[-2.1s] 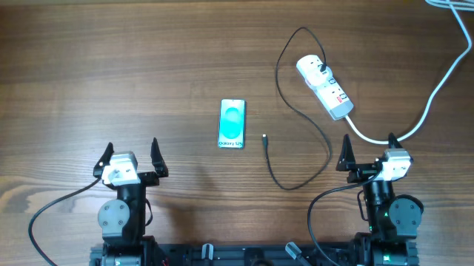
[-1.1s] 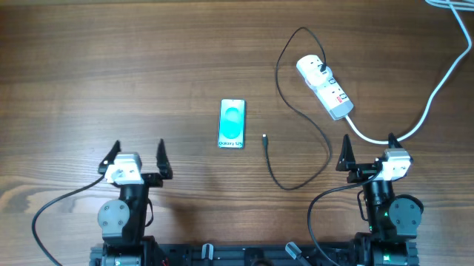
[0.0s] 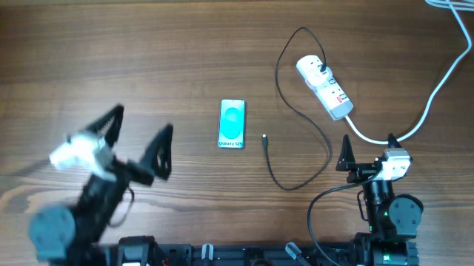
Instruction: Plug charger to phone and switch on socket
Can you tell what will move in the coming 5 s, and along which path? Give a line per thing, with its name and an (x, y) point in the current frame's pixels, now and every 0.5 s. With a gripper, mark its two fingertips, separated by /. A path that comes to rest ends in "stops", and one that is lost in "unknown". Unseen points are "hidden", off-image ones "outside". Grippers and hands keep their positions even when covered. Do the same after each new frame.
robot's left gripper: (125, 102)/(170, 120) (179, 81)/(205, 73) (203, 111)/(242, 101) (207, 106)/(244, 101) (218, 109)/(253, 109) (218, 115)/(252, 116) (217, 115)/(251, 116) stops

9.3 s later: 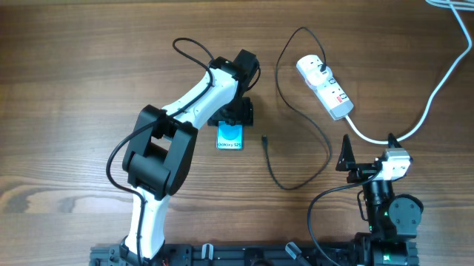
robot's left gripper: (220, 125)/(244, 125) (215, 121)/(247, 122) (216, 115)/(250, 116) (207, 123)/(239, 124) (211, 123)/(243, 125) (213, 124)/(246, 128) (208, 121)/(241, 124) (212, 124)/(242, 127) stops

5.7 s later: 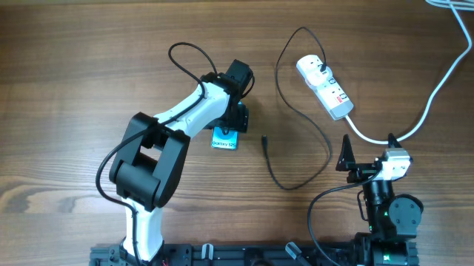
blue-screen Galaxy phone: (227, 125) (226, 125) (228, 125) (232, 114) (235, 89) (232, 83) (227, 81) (227, 81) hidden hidden hidden
robot's left gripper: (215, 125)/(239, 128) (215, 125)/(239, 128) (215, 125)/(238, 126) (224, 122)/(245, 115) (238, 99)/(242, 78) (228, 92)/(230, 66) stops
robot's right gripper: (346, 135)/(387, 134) (346, 135)/(387, 134) (346, 135)/(387, 134) (346, 135)/(387, 134) (346, 135)/(387, 134) (341, 135)/(370, 130) (331, 119)/(347, 121) (249, 123)/(285, 118) (215, 93)/(252, 91) (216, 87)/(242, 87) (221, 83)/(239, 83)

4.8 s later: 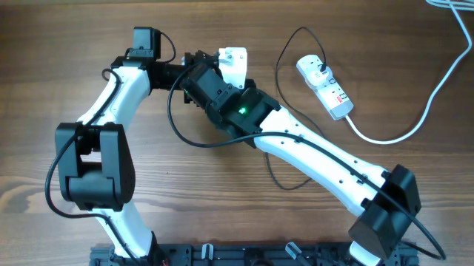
blue-screen Galaxy phone: hidden hidden hidden hidden hidden hidden hidden hidden hidden (200, 85) (189, 75)
robot's left gripper: (227, 93)/(229, 66) (227, 93)/(229, 66) (227, 93)/(229, 66) (227, 93)/(229, 66) (227, 96)/(230, 60) (227, 97)/(229, 58) (228, 88)/(229, 68) (228, 83)/(229, 74) (228, 79)/(228, 78) (207, 80)/(207, 79) (200, 86)/(200, 86)
robot's right gripper: (220, 84)/(240, 84) (223, 81)/(235, 82) (225, 81)/(232, 81) (227, 81)/(228, 81) (230, 78)/(232, 79) (240, 78)/(240, 79) (236, 79)/(237, 80) (231, 80)/(231, 82) (229, 66)/(235, 92) (284, 70)/(321, 90) (266, 132)/(300, 134)

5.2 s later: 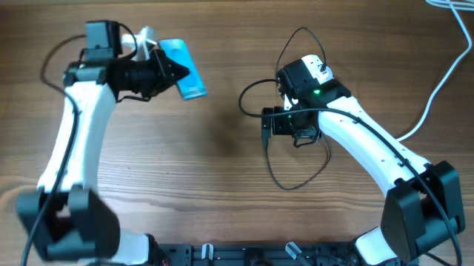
blue-screen Galaxy phone: (182, 69) (176, 72) (148, 78) (149, 80) (149, 80) (149, 80) (149, 80) (177, 72) (198, 61) (201, 62) (205, 61)
black charger cable: (300, 113) (300, 113) (300, 113) (300, 113) (300, 113) (300, 113) (298, 113) (278, 110) (268, 107) (267, 100) (269, 99)
robot's left gripper: (188, 74)/(189, 74) (181, 77)/(182, 76) (155, 82)/(155, 82) (155, 84)/(155, 83) (155, 84)/(155, 83) (155, 84)/(155, 83) (155, 84)/(155, 83) (184, 76)/(184, 76) (204, 67)/(204, 67) (211, 67)/(211, 67) (211, 67)/(212, 66)
robot's right gripper: (264, 130)/(299, 132) (258, 140)/(278, 139) (261, 149)/(275, 148) (261, 149)/(274, 149) (265, 149)/(269, 149) (265, 148)/(268, 148) (262, 149)/(262, 149) (236, 140)/(236, 140) (219, 137)/(220, 137) (215, 122)/(216, 122) (220, 121)/(220, 121)

